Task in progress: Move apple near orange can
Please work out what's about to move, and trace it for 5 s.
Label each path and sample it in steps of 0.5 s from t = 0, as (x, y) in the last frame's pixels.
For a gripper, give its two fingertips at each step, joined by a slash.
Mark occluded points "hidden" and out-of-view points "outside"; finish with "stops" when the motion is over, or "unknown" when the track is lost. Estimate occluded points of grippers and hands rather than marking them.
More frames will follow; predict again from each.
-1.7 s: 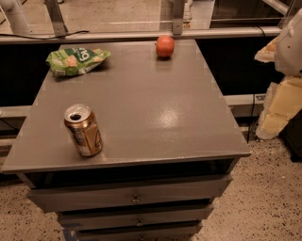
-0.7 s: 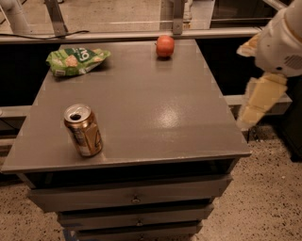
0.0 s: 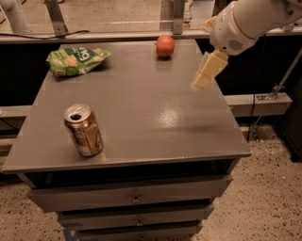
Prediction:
robot gripper with yellow fingers: (194, 88)/(201, 27) (182, 73)/(196, 14) (176, 68)/(194, 12) (171, 67)/(193, 18) (165, 62)/(192, 27) (161, 57)/(186, 31) (157, 55)/(180, 34) (154, 55)/(174, 35) (155, 52)/(169, 37) stops

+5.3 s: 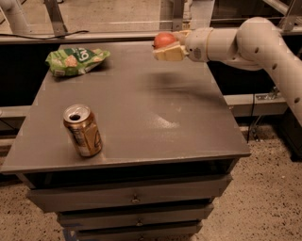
red apple: (165, 44) (165, 50) (161, 55) (155, 63) (149, 83) (138, 105) (127, 125) (118, 134) (116, 135) stops
robot gripper with yellow fingers: (154, 54)/(166, 36) (156, 61)/(167, 39) (152, 66)/(161, 44) (148, 75)/(155, 52) (145, 96)/(146, 71) (136, 120)/(133, 91) (126, 140)/(120, 111) (117, 150)/(110, 120) (115, 152)/(108, 122) (117, 155)/(109, 120) (121, 162)/(111, 116)

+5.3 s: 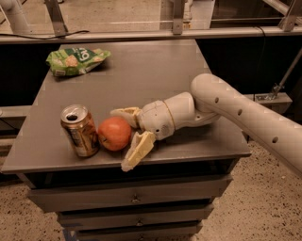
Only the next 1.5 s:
robot gripper with yellow fingers: (125, 168)/(112, 113) (132, 152)/(118, 94) (140, 135)/(125, 74) (145, 125)/(129, 61)

